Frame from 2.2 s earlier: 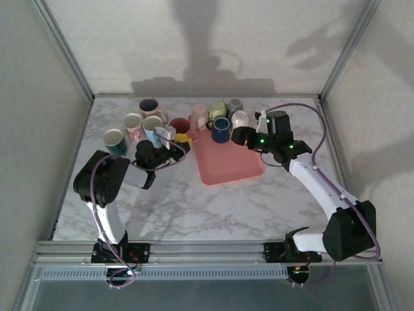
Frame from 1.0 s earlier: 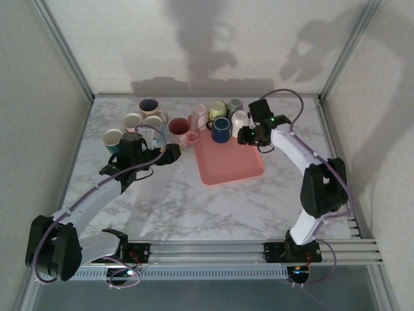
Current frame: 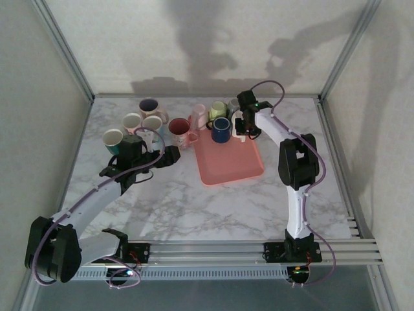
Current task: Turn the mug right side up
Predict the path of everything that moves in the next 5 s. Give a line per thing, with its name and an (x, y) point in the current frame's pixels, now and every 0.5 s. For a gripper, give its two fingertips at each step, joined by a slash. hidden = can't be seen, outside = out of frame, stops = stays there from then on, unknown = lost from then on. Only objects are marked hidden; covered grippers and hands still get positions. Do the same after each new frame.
white mug: (240, 124) (240, 124) (240, 124) (241, 128) (242, 127) (238, 117) (227, 109) (212, 105) (204, 107) (202, 108) (199, 108)
robot's left gripper: (161, 153)/(178, 150) (163, 152)/(179, 149) (164, 154)/(179, 150) (169, 151)/(183, 146) (176, 150)/(185, 144) (181, 147)/(188, 140) (192, 138)/(192, 132) (202, 135)/(198, 129) (204, 127)/(201, 124) (203, 125)/(202, 125) (196, 125)/(196, 125)
robot's right gripper: (242, 132)/(248, 132) (241, 133)/(247, 133) (241, 132)/(244, 132) (244, 138)/(247, 137) (245, 136)/(248, 137) (240, 128)/(242, 129) (227, 121)/(229, 122) (212, 118)/(213, 119) (205, 123)/(206, 123) (206, 123)/(207, 124) (212, 129)/(220, 129)

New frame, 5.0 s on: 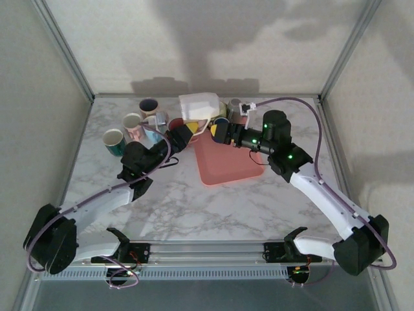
white mug: (199, 108) (176, 128) (155, 145) (147, 150) (143, 155) (144, 156) (144, 156) (144, 156) (144, 156) hidden hidden
dark blue mug: (221, 130) (221, 130) (221, 130) (221, 130) (221, 130) (221, 130) (221, 130) (221, 130) (224, 138) (231, 146) (235, 147)
robot's left gripper: (196, 125)/(197, 125) (181, 135)/(183, 135) (153, 157)/(156, 156) (140, 162)/(143, 161) (141, 165)/(144, 164) (137, 166)/(150, 163) (143, 152)/(158, 149) (153, 147)/(166, 144) (156, 145)/(169, 143) (177, 144)/(189, 150) (205, 131)/(211, 144)
robot's right gripper: (212, 129)/(220, 129) (224, 134)/(236, 134) (223, 138)/(236, 138) (222, 139)/(235, 139) (222, 140)/(235, 140) (222, 140)/(236, 139) (237, 135)/(249, 133) (223, 120)/(236, 126) (223, 126)/(234, 132) (239, 136)/(252, 137) (245, 138)/(257, 142)

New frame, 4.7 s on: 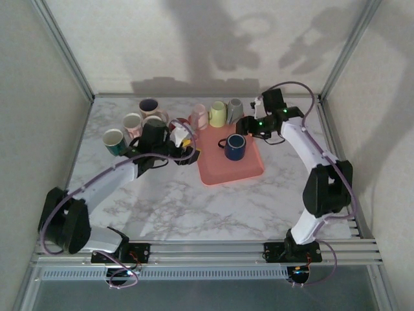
dark blue mug: (235, 147) (235, 147) (235, 147) (235, 147) (236, 149) (235, 141) (232, 127) (230, 113) (223, 113) (218, 111) (218, 113)
robot's left gripper: (190, 142)/(200, 151) (215, 134)/(217, 147) (221, 141)/(220, 154) (224, 138)/(222, 151) (226, 144)/(225, 151) (227, 149)/(227, 150) (226, 139)/(227, 140) (223, 126)/(224, 125) (220, 129)/(220, 129) stops
robot's right gripper: (238, 131)/(250, 134) (251, 141)/(262, 146) (257, 137)/(267, 143) (256, 137)/(266, 143) (257, 138)/(266, 143) (258, 140)/(267, 145) (259, 145)/(268, 150) (252, 142)/(257, 147) (229, 137)/(231, 141) (223, 134)/(224, 138) (224, 131)/(225, 134)

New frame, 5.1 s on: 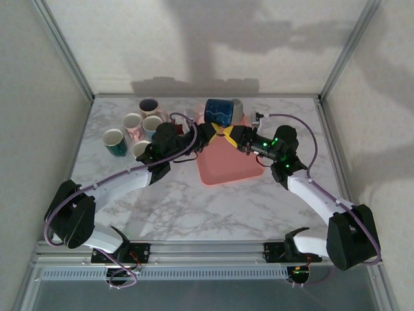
dark blue mug: (219, 113) (221, 115) (234, 113) (254, 120) (266, 120) (271, 119) stops
robot's left gripper: (219, 129)/(219, 128) (220, 131)/(221, 130) (199, 133)/(206, 127) (184, 143)/(198, 142) (181, 146)/(196, 147) (181, 146)/(196, 148) (181, 146)/(197, 147) (175, 144)/(192, 146) (168, 143)/(185, 145) stops
robot's right gripper: (224, 131)/(225, 134) (222, 132)/(223, 133) (234, 130)/(236, 131) (258, 134)/(261, 134) (268, 128)/(271, 128) (272, 128)/(274, 128) (271, 125)/(277, 125) (270, 121)/(280, 124) (231, 122)/(241, 128) (226, 111)/(236, 117) (233, 119)/(240, 123)

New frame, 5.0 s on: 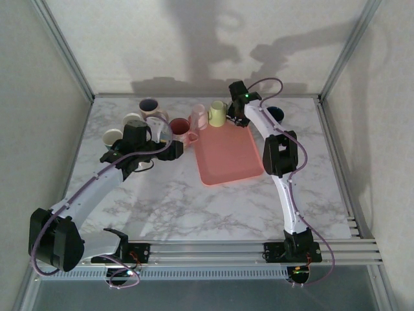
gray mug: (235, 111) (236, 111) (240, 117) (238, 121) (229, 116) (220, 110) (211, 107) (206, 108) (206, 108) (205, 109) (202, 115)
robot's left gripper: (166, 143)/(182, 145) (167, 144)/(182, 146) (165, 144)/(181, 146) (168, 147)/(181, 145) (173, 143)/(180, 137) (188, 137)/(188, 129) (198, 126)/(198, 120) (205, 127)/(205, 123) (204, 123)/(204, 122) (201, 123)/(201, 122) (197, 128)/(198, 128)
robot's right gripper: (233, 119)/(240, 123) (235, 118)/(239, 119) (238, 125)/(241, 126) (238, 133)/(240, 134) (229, 122)/(231, 123) (222, 117)/(223, 119) (210, 120)/(211, 121) (206, 122)/(207, 122) (206, 120)/(207, 121) (208, 123)/(214, 127) (228, 134)/(239, 136)

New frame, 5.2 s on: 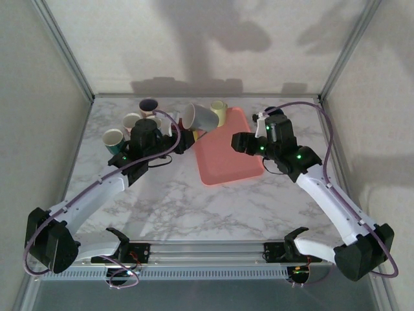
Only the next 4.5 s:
gray mug: (200, 119) (182, 143) (170, 161) stops
pale yellow mug: (217, 114) (217, 114) (217, 114) (217, 114) (217, 114) (217, 114) (217, 114) (217, 114) (221, 124) (228, 139)
robot's left gripper: (194, 133)/(196, 134) (174, 154)/(176, 155) (164, 172)/(167, 173) (166, 169)/(168, 170) (161, 166)/(173, 167) (157, 150)/(168, 149) (162, 145)/(172, 144) (162, 146)/(172, 146) (161, 146)/(171, 145) (162, 149)/(172, 149)
robot's right gripper: (233, 139)/(245, 140) (238, 147)/(252, 145) (237, 148)/(250, 146) (235, 149)/(248, 147) (235, 149)/(248, 147) (233, 141)/(247, 140) (219, 113)/(234, 113) (212, 103)/(226, 104) (216, 109)/(228, 109) (230, 132)/(242, 133)

